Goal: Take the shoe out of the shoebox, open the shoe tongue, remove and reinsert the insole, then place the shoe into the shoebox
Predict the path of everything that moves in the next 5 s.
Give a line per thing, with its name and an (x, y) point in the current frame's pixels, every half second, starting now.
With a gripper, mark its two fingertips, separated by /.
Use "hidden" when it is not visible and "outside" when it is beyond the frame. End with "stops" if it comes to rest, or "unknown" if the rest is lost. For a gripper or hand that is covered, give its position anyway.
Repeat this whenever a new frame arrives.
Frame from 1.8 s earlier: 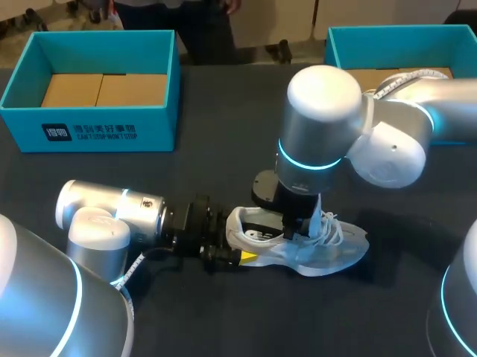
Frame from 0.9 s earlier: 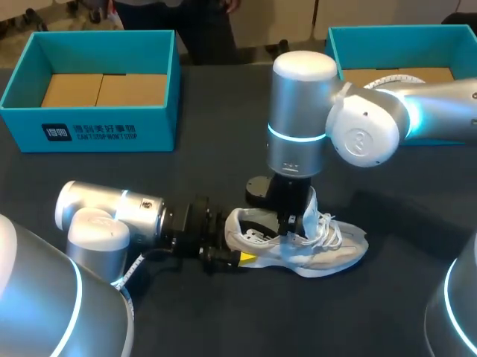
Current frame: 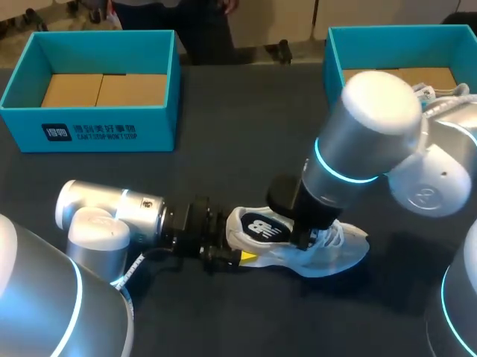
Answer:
black insole with white logo: (294, 238) (293, 237) (291, 236) (290, 235) (290, 234) (288, 233) (285, 232) (281, 230) stops
robot's right gripper: (293, 244)/(294, 242) (290, 237)/(290, 235) (287, 233)/(286, 231) (288, 235)/(287, 217) (282, 234)/(282, 219) (278, 227)/(278, 226) (280, 226)/(280, 225) (272, 225)/(270, 222) (273, 229)/(270, 214) (272, 228)/(270, 215) (269, 228)/(266, 212)

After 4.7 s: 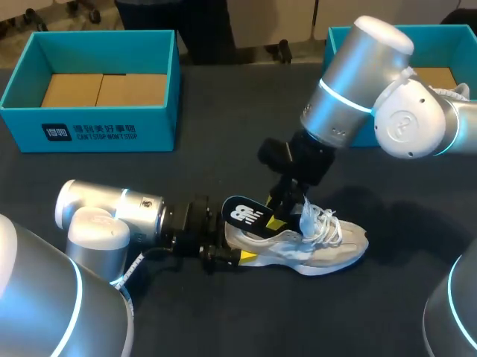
black insole with white logo: (279, 230) (279, 230) (279, 230) (281, 230) (274, 225) (265, 219) (256, 206) (244, 174) (231, 152) (241, 131) (260, 110)
robot's right gripper: (271, 228)/(269, 214) (267, 227)/(264, 213) (263, 232)/(261, 222) (261, 232)/(260, 227) (259, 229)/(259, 228) (249, 223)/(249, 222) (230, 202)/(230, 201) (223, 175)/(223, 174) (211, 151)/(211, 150) (220, 126)/(220, 125) (237, 103)/(237, 102)

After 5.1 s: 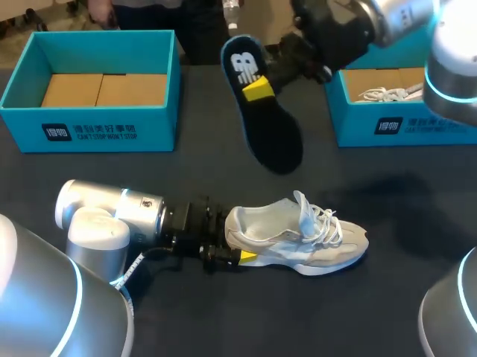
black insole with white logo: (263, 106) (276, 112) (290, 118) (305, 124) (320, 129) (327, 135) (332, 141) stops
robot's left gripper: (259, 227)/(257, 256) (259, 227)/(257, 256) (259, 227)/(257, 256) (259, 227)/(257, 256) (259, 227)/(257, 256) (259, 227)/(257, 256) (259, 227)/(257, 255) (255, 222)/(253, 254) (243, 218)/(239, 251) (238, 216)/(233, 249) (234, 214)/(228, 247)
robot's right gripper: (245, 96)/(244, 95) (258, 97)/(258, 96) (276, 100)/(275, 99) (295, 90)/(295, 90) (308, 100)/(308, 100) (315, 110)/(315, 109) (318, 113)/(317, 112) stops

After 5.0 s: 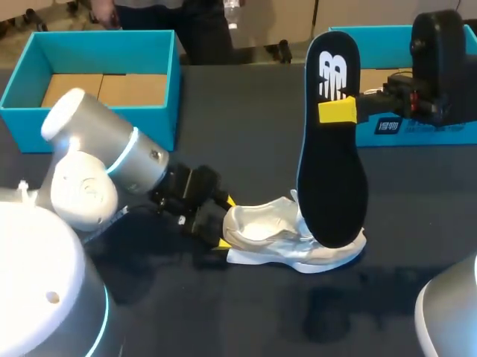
white and beige sneaker: (293, 238) (293, 238) (293, 238) (293, 238) (293, 238) (293, 238) (293, 238) (293, 238) (293, 239) (291, 233) (281, 227)
robot's left gripper: (234, 214)/(228, 247) (235, 215)/(230, 249) (236, 211)/(234, 246) (236, 207)/(234, 241) (240, 203)/(238, 237) (255, 185)/(255, 220) (272, 189)/(274, 222) (274, 203)/(275, 221) (274, 214)/(274, 216) (275, 209)/(275, 211) (264, 196)/(263, 198)

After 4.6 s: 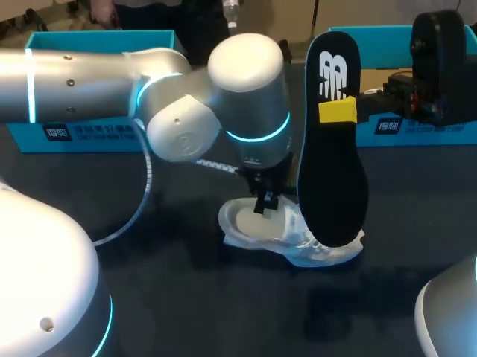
white and beige sneaker: (291, 231) (278, 226) (266, 221) (247, 223) (226, 226) (226, 235) (232, 246) (239, 253) (244, 254) stops
robot's left gripper: (274, 207)/(274, 209) (263, 195)/(262, 197) (260, 192)/(259, 194) (251, 184)/(249, 185) (237, 196)/(234, 196) (238, 210)/(236, 210) (247, 221)/(244, 221) (252, 227)/(249, 227) (260, 232)/(258, 232) (276, 233)/(259, 230) (298, 206)/(255, 207)

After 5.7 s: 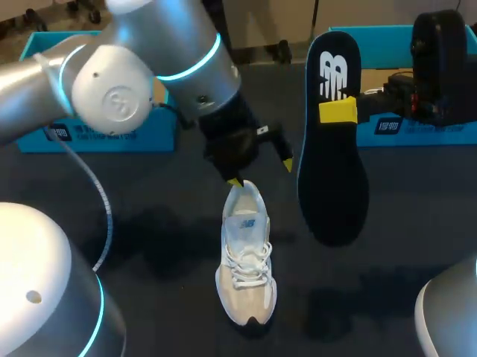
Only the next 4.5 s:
black insole with white logo: (332, 142) (332, 142) (332, 142) (332, 142) (335, 137) (343, 123) (338, 117) (323, 112) (316, 104) (291, 118)
robot's left gripper: (286, 169)/(244, 184) (283, 150)/(246, 171) (272, 134)/(243, 159) (267, 132)/(245, 159) (263, 117)/(253, 145) (254, 119)/(248, 148) (251, 116)/(245, 145) (250, 116)/(244, 145) (251, 116)/(246, 145) (255, 108)/(253, 139)
robot's right gripper: (319, 114)/(319, 114) (319, 114)/(319, 114) (319, 114)/(319, 114) (319, 114)/(319, 114) (320, 114)/(319, 114) (331, 93)/(331, 93) (324, 87)/(324, 87) (310, 80)/(310, 81) (299, 73)/(299, 73) (274, 88)/(274, 89)

